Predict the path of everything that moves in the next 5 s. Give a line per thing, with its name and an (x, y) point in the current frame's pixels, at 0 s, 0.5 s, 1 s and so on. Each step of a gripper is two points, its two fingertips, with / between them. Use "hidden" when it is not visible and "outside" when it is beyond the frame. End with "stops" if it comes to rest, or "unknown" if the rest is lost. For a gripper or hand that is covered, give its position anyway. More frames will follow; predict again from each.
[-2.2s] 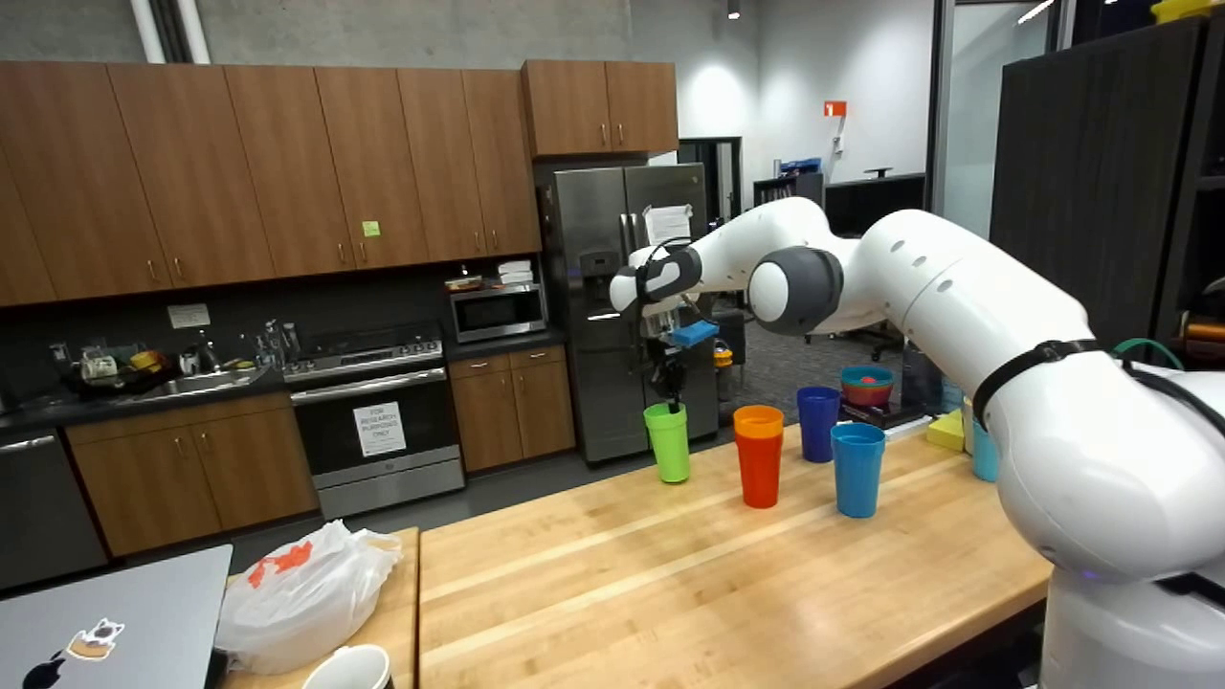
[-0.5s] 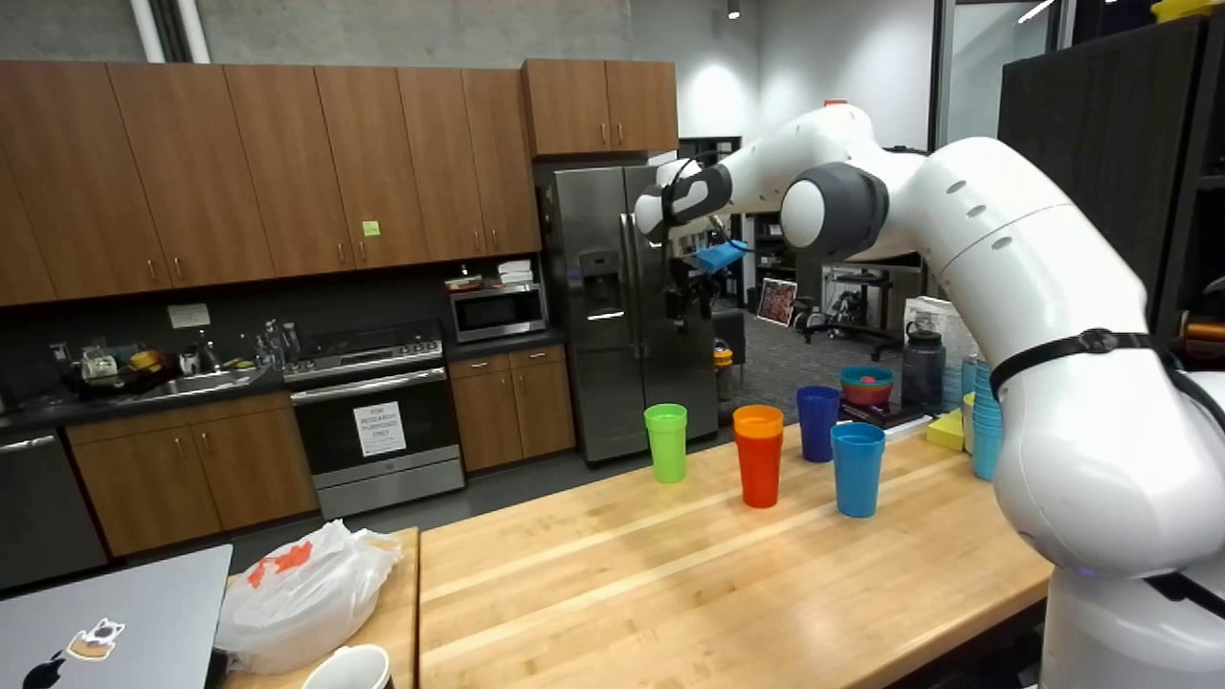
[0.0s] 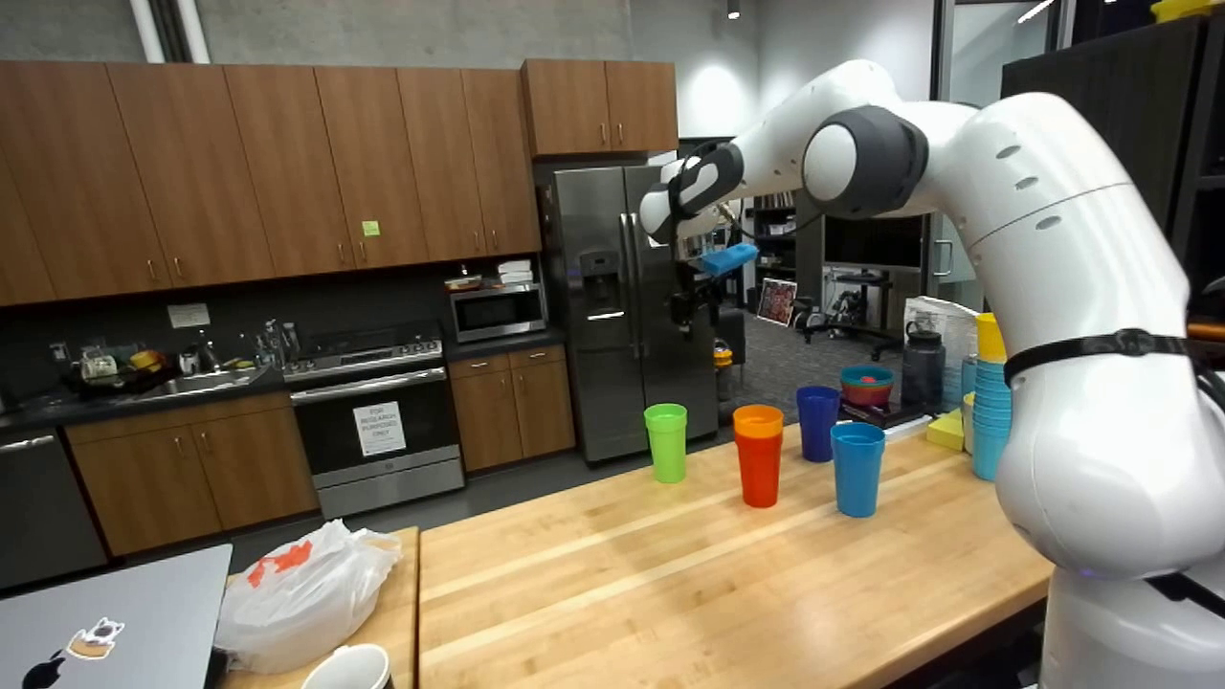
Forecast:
gripper: (716, 327)/(692, 341) (736, 349)/(709, 364) (779, 390)/(750, 407) (817, 371)/(785, 387) (821, 377)/(788, 394) (828, 387)/(794, 403) (835, 387)/(801, 403) (828, 389)/(795, 403) (818, 382)/(786, 396) (804, 383)/(773, 397) (794, 388)/(765, 402)

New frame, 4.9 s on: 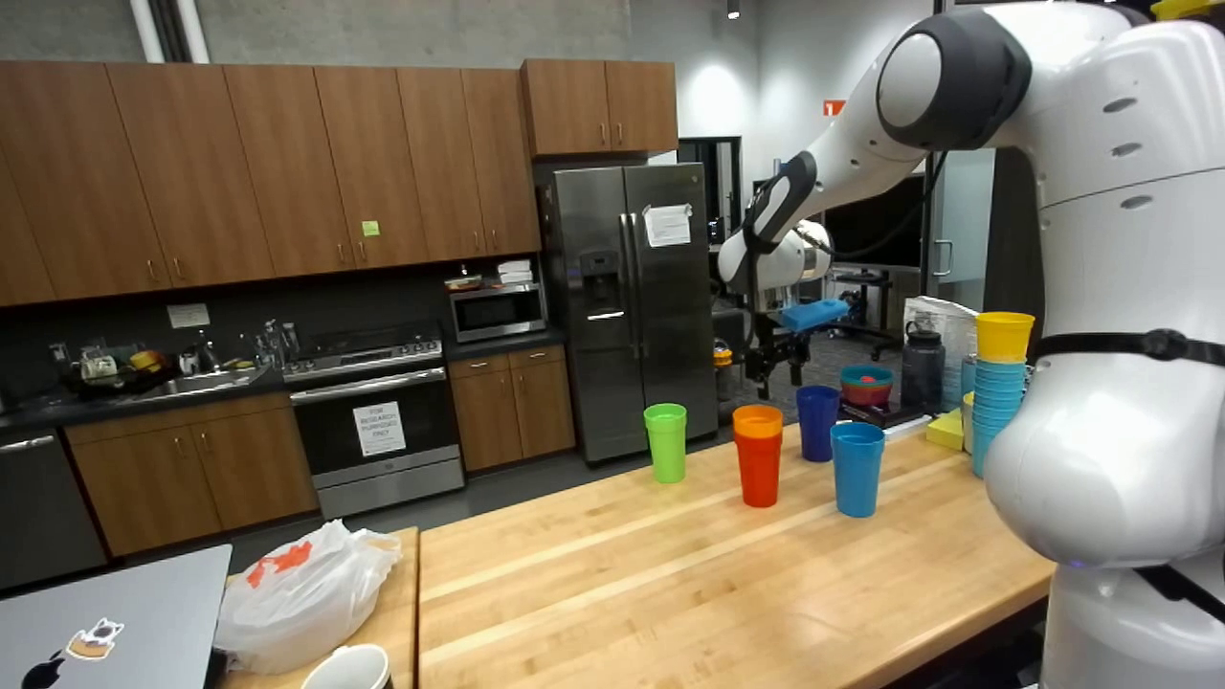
orange plastic cup: (758, 448) (758, 448) (758, 448) (757, 444) (756, 436) (755, 429) (754, 407) (750, 383) (742, 366) (726, 367) (711, 386)
gripper: (796, 387)/(766, 400) (790, 396)/(760, 409) (782, 404)/(754, 417) (775, 413)/(761, 419) (768, 412)/(767, 413) (768, 402)/(767, 402) (769, 378)/(768, 379) (773, 346)/(772, 346) (765, 328)/(764, 329) (741, 333)/(740, 334) (723, 349)/(723, 349)

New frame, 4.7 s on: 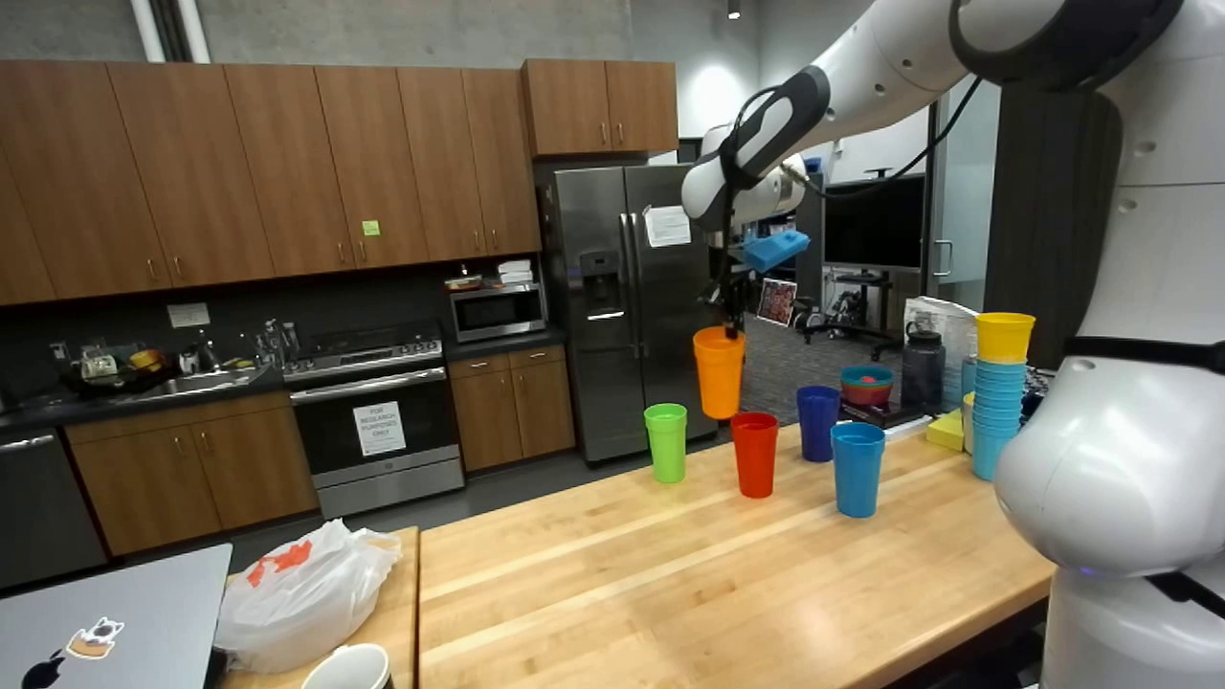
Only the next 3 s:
orange plastic cup: (720, 371) (707, 393) (712, 429) (716, 452) (719, 474) (722, 487) (722, 490)
gripper: (734, 338)/(733, 338) (721, 358)/(720, 358) (724, 392)/(724, 393) (727, 414)/(726, 415) (729, 435)/(728, 436) (732, 442)/(726, 448) (740, 424)/(721, 440)

